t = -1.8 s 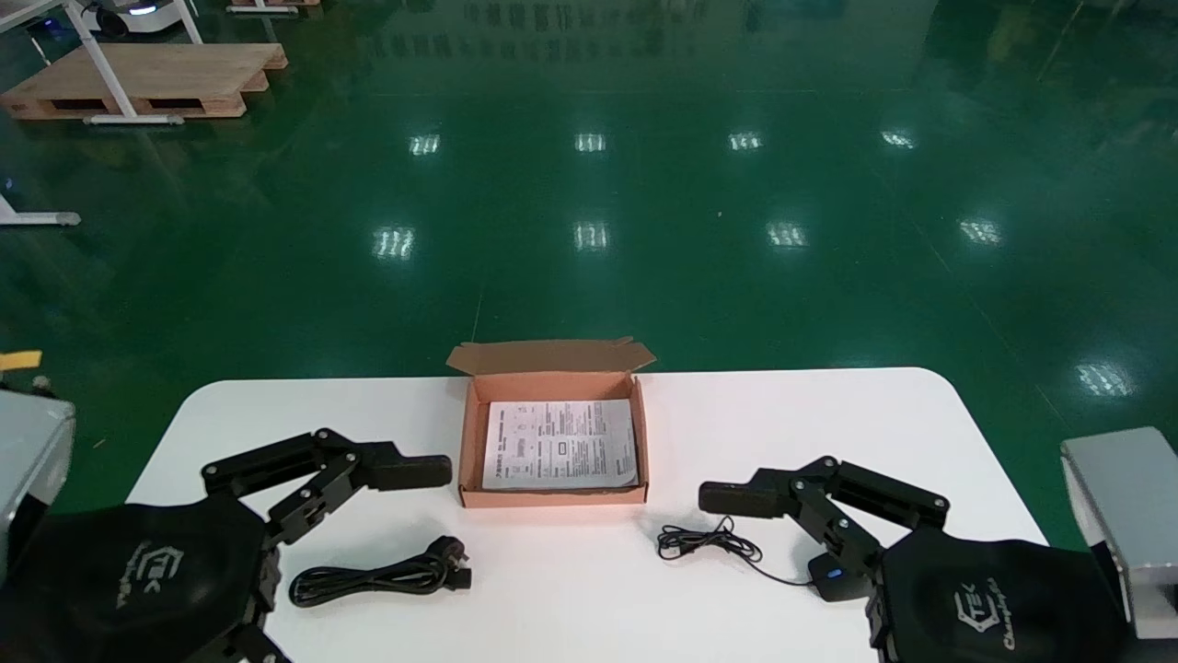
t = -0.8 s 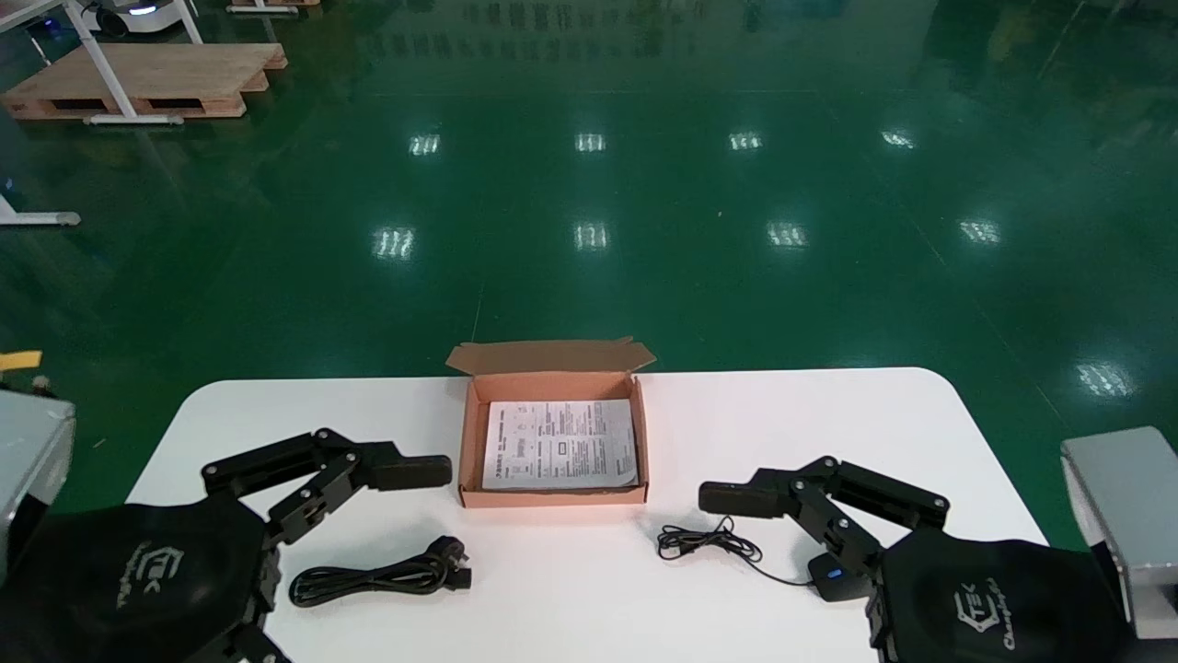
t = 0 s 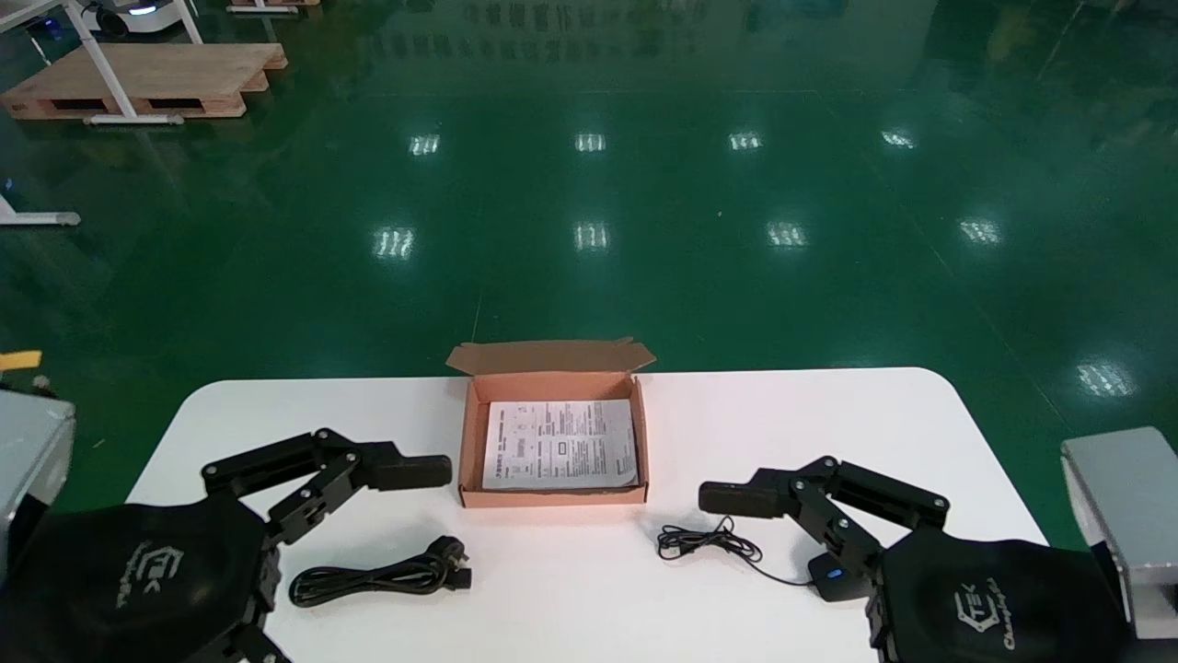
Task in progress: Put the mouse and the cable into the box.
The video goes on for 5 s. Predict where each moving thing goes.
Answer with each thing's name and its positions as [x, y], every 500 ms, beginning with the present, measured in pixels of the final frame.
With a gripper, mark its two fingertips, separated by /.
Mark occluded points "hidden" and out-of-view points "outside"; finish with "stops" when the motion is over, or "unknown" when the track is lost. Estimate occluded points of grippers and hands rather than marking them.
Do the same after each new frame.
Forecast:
robot's left gripper: outside/[429, 496] outside/[429, 496] outside/[429, 496] outside/[429, 496] outside/[429, 496] outside/[431, 502] outside/[444, 559] [429, 625]/[435, 530] [413, 626]/[421, 535] [384, 590]/[391, 514] [388, 602]/[400, 527]
robot's right gripper: outside/[719, 522] outside/[719, 522] outside/[719, 522] outside/[719, 522] outside/[719, 522] outside/[717, 521] [660, 648]/[677, 541] [669, 634]/[686, 546] [665, 626]/[682, 541] [651, 599]/[671, 525] [659, 612]/[679, 542]

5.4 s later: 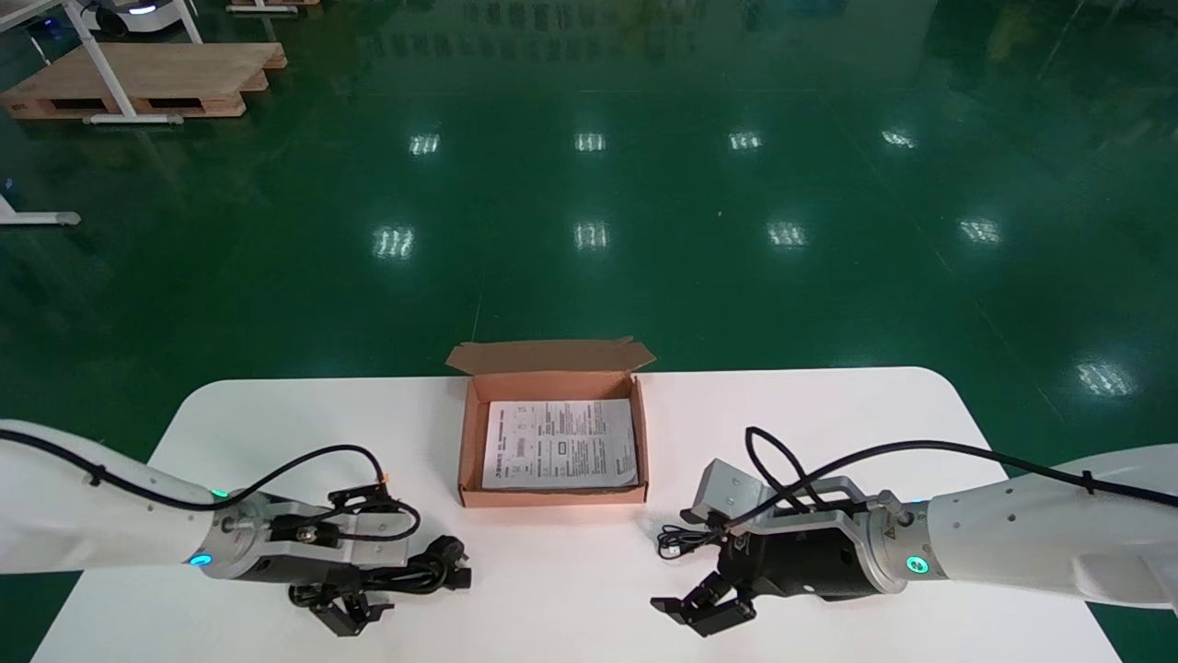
black bundled power cable: [381, 573] [381, 573] [381, 573] [382, 571] [387, 562] [388, 556] [412, 424] [466, 354] [532, 384] [554, 401] [560, 415]
black wired mouse: [854, 578] [854, 578] [854, 578] [854, 578] [853, 579] [850, 580] [811, 446] [784, 325] [781, 272] [817, 269] [869, 225]
robot's left gripper: [385, 602]/[399, 530] [386, 601]/[399, 529] [386, 601]/[399, 530] [389, 596]/[401, 534] [395, 583]/[402, 547] [399, 571]/[401, 558] [407, 448]/[408, 439] [530, 372]/[532, 364] [548, 382]/[550, 375] [563, 404]/[565, 398] [569, 428]/[572, 420]
robot's right gripper: [669, 599]/[689, 530] [696, 578]/[712, 514] [704, 572]/[720, 509] [702, 569]/[715, 514] [701, 558]/[709, 525] [702, 546]/[705, 536] [752, 404]/[755, 397] [826, 136]/[830, 128] [829, 118]/[832, 109] stops

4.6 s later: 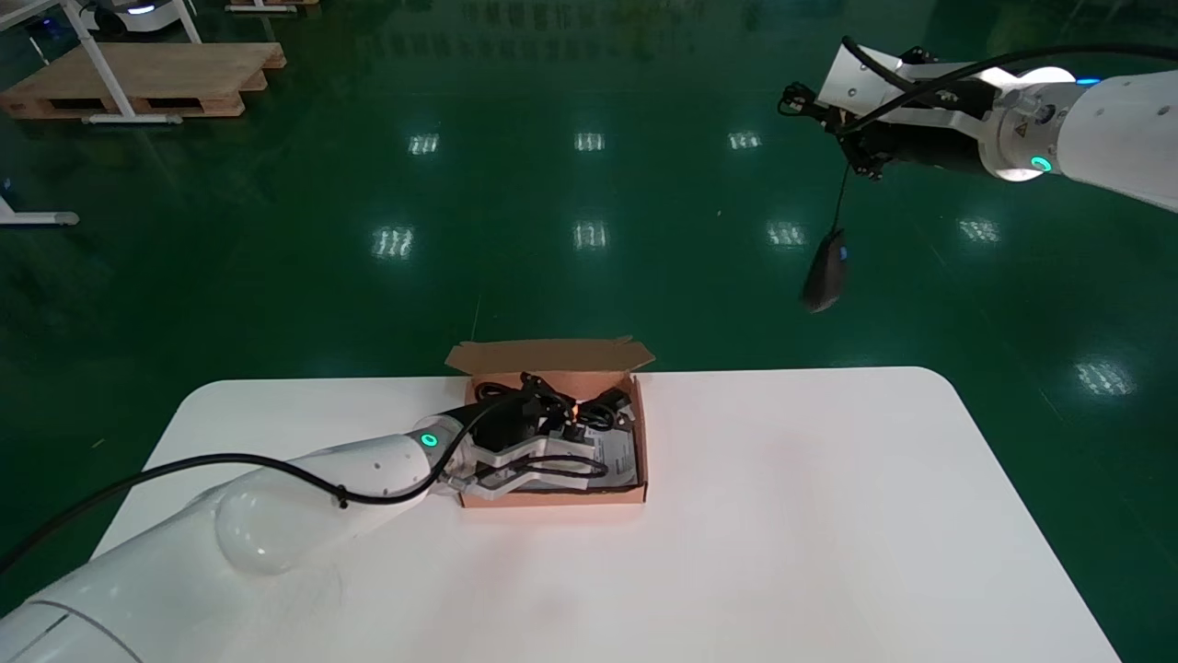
black bundled power cable: [556, 403] [561, 418] [566, 434] [569, 444] stops
black wired mouse: [826, 271] [880, 214] [825, 253] [706, 300] [554, 381] [521, 450] [530, 452] [539, 454] stops
robot's left gripper: [565, 412]/[567, 406] [569, 428]/[572, 418] [517, 382]/[520, 355] [327, 284]/[314, 231] [311, 286]/[294, 223] [311, 287]/[294, 223] [310, 287]/[293, 223] [311, 288]/[293, 223] [339, 326]/[315, 263] [405, 388]/[372, 329] [455, 428]/[420, 363]
robot's right gripper: [829, 118]/[833, 110] [829, 118]/[833, 110] [796, 137]/[799, 128] [682, 197]/[683, 189] [538, 274]/[537, 266] [495, 357]/[493, 349] [529, 366]/[527, 358] [530, 369]/[526, 350] [530, 417]/[528, 370] [526, 487]/[544, 411] [551, 520]/[583, 431]

